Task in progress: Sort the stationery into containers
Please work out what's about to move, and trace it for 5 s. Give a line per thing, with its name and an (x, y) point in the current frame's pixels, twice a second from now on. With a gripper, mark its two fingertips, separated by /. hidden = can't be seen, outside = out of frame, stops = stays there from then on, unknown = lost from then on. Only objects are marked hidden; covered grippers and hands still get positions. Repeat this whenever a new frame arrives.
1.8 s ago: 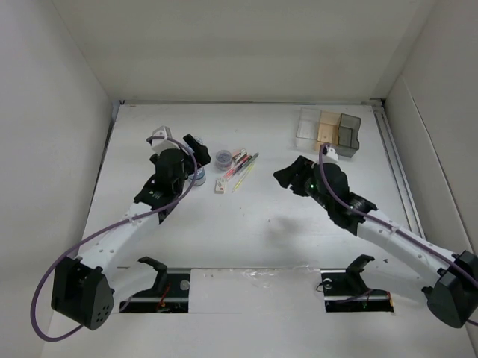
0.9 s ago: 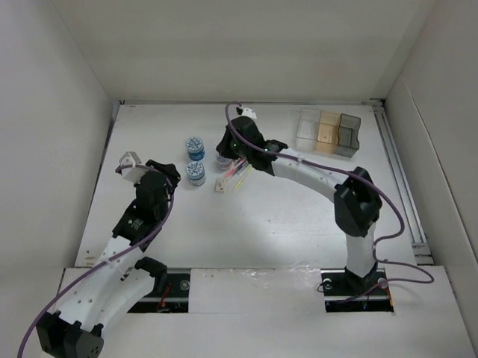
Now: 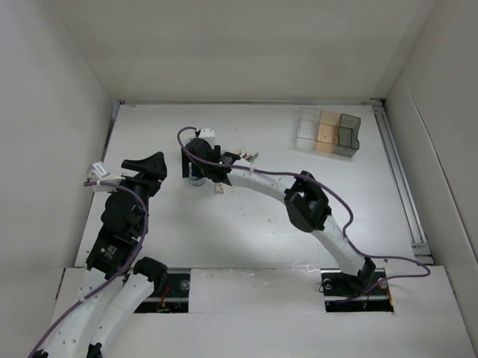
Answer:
blue jar with patterned lid: (196, 173) (196, 173) (198, 172) (276, 134) (340, 112) (353, 118) (348, 124) stops
robot's left gripper: (150, 166)/(161, 152) (152, 166)/(163, 153) (151, 167)/(162, 154) (188, 172)/(202, 163) (210, 175)/(226, 171) (213, 175)/(229, 173) (211, 174)/(228, 172) (210, 173)/(227, 170) (191, 171)/(209, 162) (176, 166)/(192, 156) (175, 167)/(190, 158)
robot's right gripper: (187, 170)/(207, 168) (186, 170)/(206, 168) (188, 173)/(205, 171) (250, 108)/(266, 115) (355, 105)/(364, 119) (356, 105)/(365, 119) (349, 115)/(359, 128) (344, 103)/(357, 119) (277, 96)/(282, 99) (183, 135)/(205, 134) (187, 145)/(208, 143)

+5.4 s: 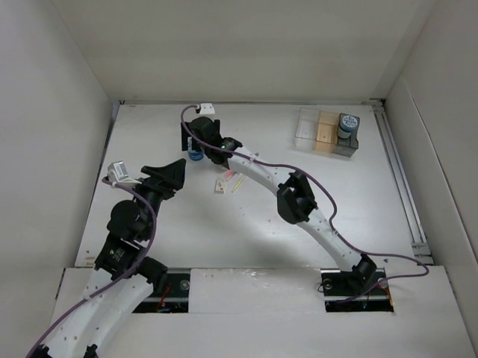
blue jar with patterned lid: (195, 148) (195, 149) (194, 150) (195, 150) (196, 151) (195, 152) (194, 153) hidden (299, 176) stops
robot's left gripper: (170, 167)/(184, 159) (166, 168)/(179, 159) (173, 174)/(191, 160) (185, 158)/(204, 147) (184, 151)/(202, 142) (188, 149)/(202, 143) (194, 135)/(209, 128) (281, 157)/(298, 159) (291, 169)/(309, 173) (267, 148)/(291, 150) (220, 160)/(245, 156)
robot's right gripper: (185, 141)/(206, 138) (188, 142)/(203, 140) (211, 118)/(229, 121) (236, 110)/(255, 115) (241, 121)/(260, 127) (243, 131)/(261, 137) (280, 117)/(297, 127) (322, 137)/(336, 152) (326, 154)/(340, 171) (311, 162)/(326, 178) (293, 160)/(311, 173)

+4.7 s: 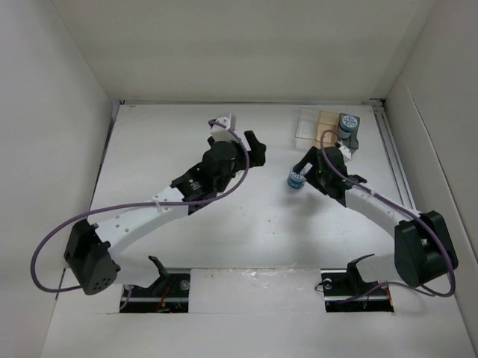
blue jar with patterned lid: (297, 177) (297, 177) (300, 174) (327, 149) (352, 126) (349, 131) (348, 135) (347, 142) hidden (347, 142) (347, 142)
robot's left gripper: (241, 148)/(265, 146) (216, 160)/(241, 156) (211, 164)/(235, 159) (213, 164)/(237, 161) (216, 165)/(240, 162) (217, 165)/(241, 163) (218, 169)/(242, 166) (220, 167)/(242, 164) (218, 163)/(238, 160) (216, 164)/(239, 160) (210, 160)/(230, 155)
robot's right gripper: (296, 167)/(314, 181) (290, 166)/(310, 178) (291, 167)/(308, 176) (295, 167)/(310, 175) (361, 110)/(371, 125) (354, 121)/(364, 135) (352, 122)/(362, 136) (351, 115)/(363, 135) (303, 123)/(314, 138) (291, 146)/(301, 154) (284, 160)/(296, 168)

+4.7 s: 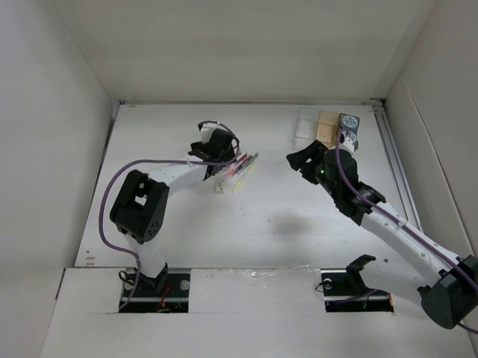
robot's left gripper: (208, 162)/(228, 157) (213, 159)/(234, 155) (215, 159)/(236, 155) (219, 158)/(233, 155) (225, 152)/(240, 149) (283, 119)/(297, 118) (298, 119)/(312, 119) (300, 122)/(313, 121) (294, 133)/(307, 134) (295, 119)/(309, 120) (294, 121)/(307, 123)
robot's right gripper: (288, 155)/(299, 163) (281, 161)/(294, 169) (282, 161)/(295, 169) (282, 161)/(295, 169) (283, 161)/(296, 169) (319, 154)/(319, 154) (323, 154)/(323, 154) stops

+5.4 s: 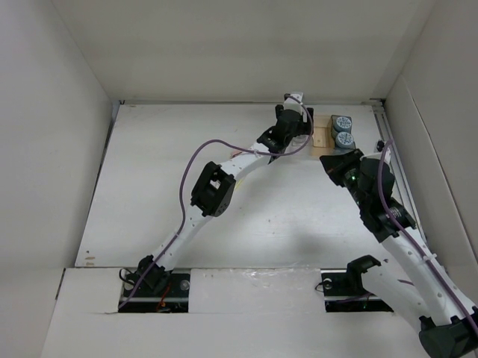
robot's left gripper: (292, 118)/(312, 120) (288, 121)/(307, 123) (239, 132)/(259, 130) (234, 152)/(255, 156) (228, 147)/(246, 150) (234, 149)/(248, 153) (236, 149)/(244, 151) (233, 152)/(244, 154) (234, 150)/(240, 151) (286, 115)/(293, 116) (300, 139)/(305, 140)
robot's right gripper: (322, 156)/(322, 156) (321, 158)/(321, 158) (310, 160)/(314, 163) (306, 161)/(311, 165) (306, 162)/(310, 165) (304, 162)/(310, 167) (304, 162)/(310, 167) (304, 162)/(310, 167) (304, 162)/(310, 167) (308, 162)/(314, 167) (312, 160)/(318, 165)

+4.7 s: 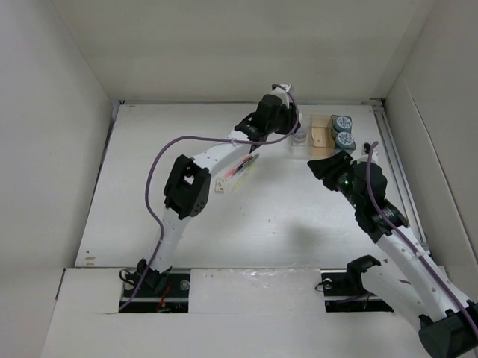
robot's left gripper: (294, 124)/(300, 125) (304, 136)/(310, 137) (303, 134)/(310, 136) (301, 132)/(310, 135) (275, 128)/(290, 131) (210, 177)/(227, 174) (212, 186)/(226, 185) (215, 186)/(222, 186) (231, 170)/(238, 169) (290, 128)/(296, 128) (299, 135)/(307, 136)

